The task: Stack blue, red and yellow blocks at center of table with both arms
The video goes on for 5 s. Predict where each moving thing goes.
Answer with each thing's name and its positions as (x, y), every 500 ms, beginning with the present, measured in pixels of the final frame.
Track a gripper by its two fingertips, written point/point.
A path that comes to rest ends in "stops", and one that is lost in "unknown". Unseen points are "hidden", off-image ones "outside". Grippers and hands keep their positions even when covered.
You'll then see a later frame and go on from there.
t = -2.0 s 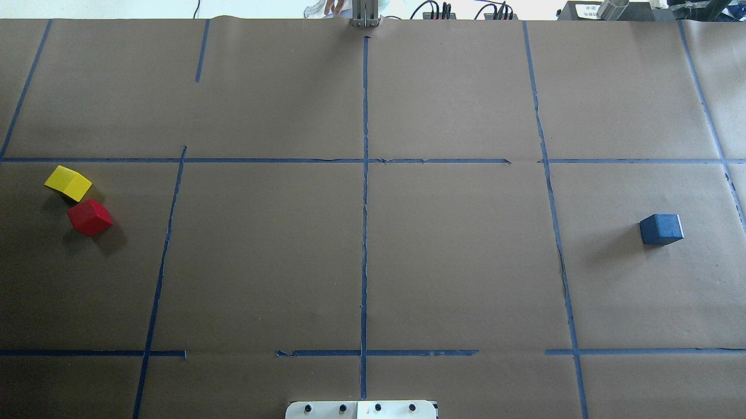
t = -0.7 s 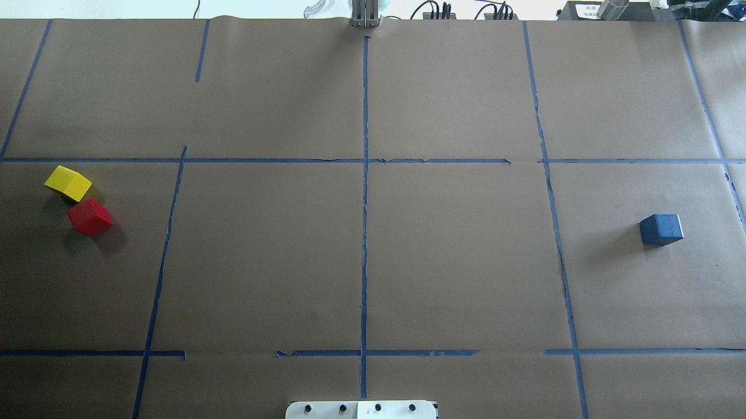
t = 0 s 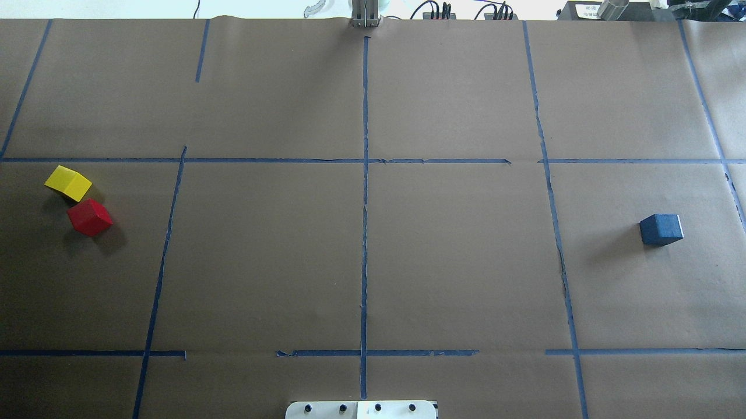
blue block: (661, 229) (661, 229) (661, 229) (661, 229) (661, 229) (628, 212) (503, 208) (417, 213) (374, 225) (366, 234) (365, 238)
robot's right gripper: outside (689, 229)/(729, 222) (666, 235)/(702, 230) (654, 232)/(692, 230) (650, 231)/(684, 229) (622, 216)/(646, 216) (500, 195)/(524, 202) (381, 206)/(407, 214) (356, 219)/(381, 225) (356, 233)/(381, 236) (355, 238)/(380, 240)

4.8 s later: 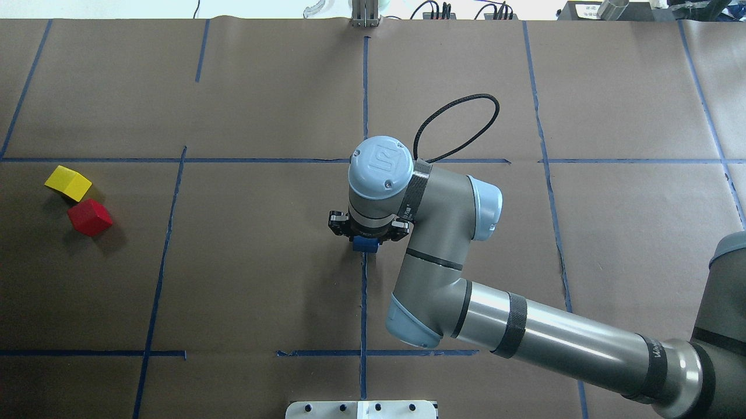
red block: (90, 218) (90, 218) (90, 218) (90, 218) (90, 218) (90, 218) (90, 218) (89, 218) (89, 219) (168, 217) (265, 215)
robot's left gripper: outside outside outside outside/(3, 193) (28, 211)/(74, 204) (48, 213)/(93, 199) (56, 214)/(99, 194) (66, 228)/(108, 208) (74, 233)/(111, 217) (139, 202)/(163, 193) (255, 203)/(281, 196)
robot's right gripper: (355, 236)/(380, 238) (347, 238)/(388, 239) (359, 217)/(406, 221) (412, 215)/(459, 220) (422, 223)/(469, 228) (420, 230)/(466, 234) (420, 230)/(466, 235) (419, 230)/(466, 235) (419, 229)/(466, 233) (427, 221)/(475, 226) (483, 207)/(531, 212)

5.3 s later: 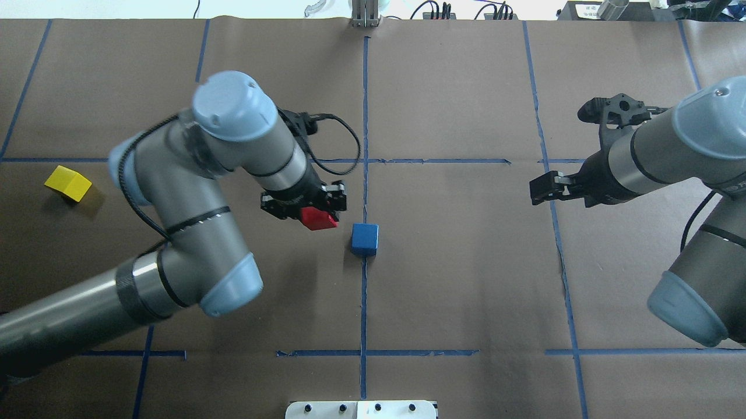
red block: (319, 214) (346, 227) (372, 240) (367, 232) (365, 228) stops
robot's left gripper: (300, 216)/(327, 212) (355, 252)/(383, 251) (360, 243)/(387, 243) (356, 239)/(383, 239) (354, 234)/(381, 234) (352, 232)/(379, 233) (351, 234)/(378, 234) (349, 234)/(381, 235) (349, 233)/(387, 234) (325, 197)/(371, 196) (217, 150)/(261, 157)
robot's right gripper: (529, 200)/(577, 203) (562, 201)/(610, 203) stops

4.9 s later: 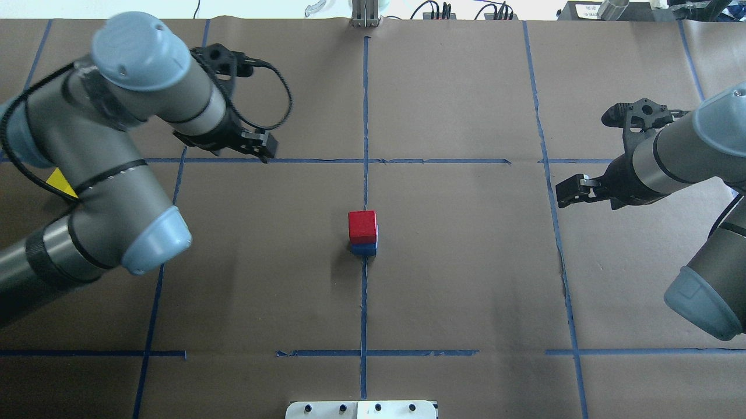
yellow block: (68, 183) hidden (68, 183) (68, 183) (68, 183) (68, 183) (68, 182) (82, 180) (155, 177) (252, 195) (333, 226)
robot's left gripper: (233, 155)/(277, 160) (111, 125)/(150, 143) (68, 143)/(102, 160) (49, 167)/(84, 179) (41, 179)/(78, 188) (45, 178)/(82, 187) (55, 178)/(83, 187) (70, 172)/(90, 178) (152, 173)/(175, 172) (269, 202)/(298, 198) (333, 231)/(363, 227)
robot's right gripper: (561, 202)/(609, 204) (561, 202)/(609, 203) (560, 202)/(609, 204) (560, 203)/(609, 204) (560, 203)/(608, 204) (560, 202)/(608, 204) (559, 202)/(608, 204) (558, 204)/(607, 206) (568, 200)/(617, 202) (593, 189)/(643, 193) (617, 189)/(667, 191)

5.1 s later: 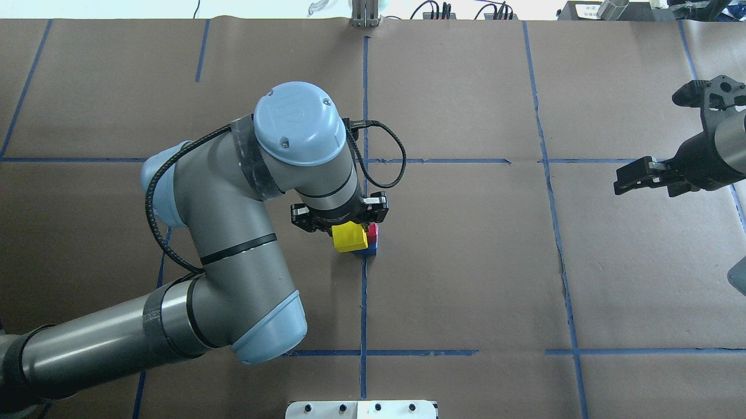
yellow block: (350, 234) (362, 228) (364, 224) stops
robot's left gripper: (338, 232)/(369, 227) (347, 224)/(376, 220) (351, 221)/(380, 218) (350, 221)/(379, 218) (349, 219)/(377, 216) (345, 219)/(381, 215) (340, 214)/(389, 208) (258, 208)/(311, 204) (123, 219)/(177, 227) outside/(30, 216) outside
robot's right gripper: (618, 190)/(668, 192) (619, 191)/(669, 192) (619, 191)/(669, 193) (619, 192)/(669, 193) (619, 192)/(669, 193) (619, 192)/(669, 194) (618, 192)/(668, 193) (644, 184)/(694, 185) (721, 193)/outside outside outside

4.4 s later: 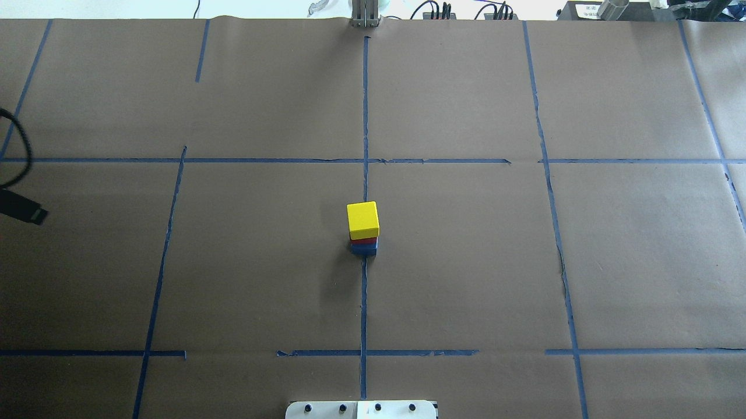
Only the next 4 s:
robot's left gripper: (2, 201)/(54, 219) outside outside outside outside outside outside outside outside

